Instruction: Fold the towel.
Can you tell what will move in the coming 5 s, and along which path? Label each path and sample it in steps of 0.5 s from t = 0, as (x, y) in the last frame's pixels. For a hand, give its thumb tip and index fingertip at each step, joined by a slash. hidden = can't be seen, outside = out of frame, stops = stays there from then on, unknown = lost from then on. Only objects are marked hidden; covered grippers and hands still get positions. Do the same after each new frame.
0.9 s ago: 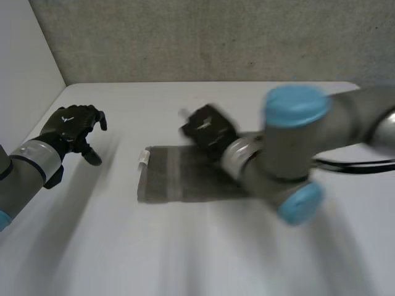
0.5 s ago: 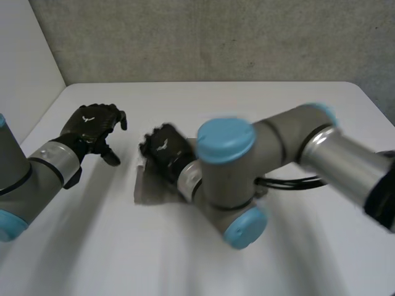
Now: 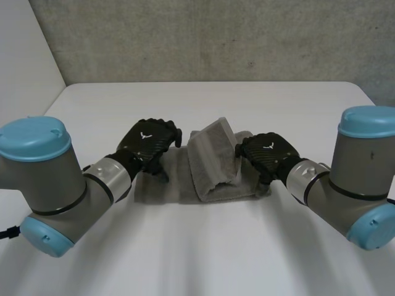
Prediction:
grey towel: (204, 168) (204, 168) (193, 171) (181, 173) (185, 174) (188, 175) (185, 176) (182, 177) (173, 176) stops
left robot hand: (165, 179)/(178, 146) (164, 183)/(177, 149) (130, 159)/(135, 124) (96, 135)/(94, 99) (113, 144)/(114, 107) (130, 153)/(133, 115) (137, 173)/(142, 136) (145, 194)/(151, 156) (117, 183)/(117, 149) (116, 169)/(121, 137) (103, 157)/(105, 127)
right robot hand: (259, 194)/(238, 155) (247, 176)/(226, 148) (183, 197)/(166, 178) (118, 217)/(105, 207) (160, 206)/(135, 177) (202, 195)/(165, 146) (217, 206)/(184, 157) (232, 216)/(203, 168) (235, 217)/(210, 176) (233, 213)/(214, 183) (234, 209)/(218, 184)

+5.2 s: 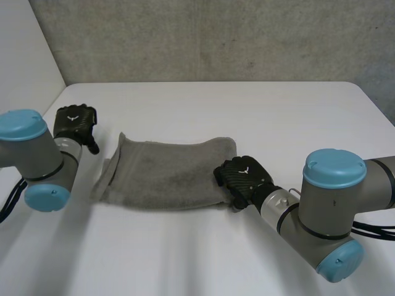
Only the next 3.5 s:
grey towel: (171, 175) (178, 182) (185, 190) (182, 195) (178, 196) stops
left robot hand: (96, 152)/(95, 123) (102, 148)/(102, 118) (109, 145)/(108, 112) (112, 145)/(112, 111) (144, 160)/(146, 124) (161, 195)/(163, 159) (157, 187)/(161, 147) (140, 140)/(143, 93)
right robot hand: (235, 208)/(220, 184) (240, 191)/(225, 171) (244, 174)/(231, 158) (186, 200)/(173, 184) (195, 207)/(177, 170) (216, 210)/(200, 160) (217, 188)/(205, 135) (264, 131)/(259, 67)

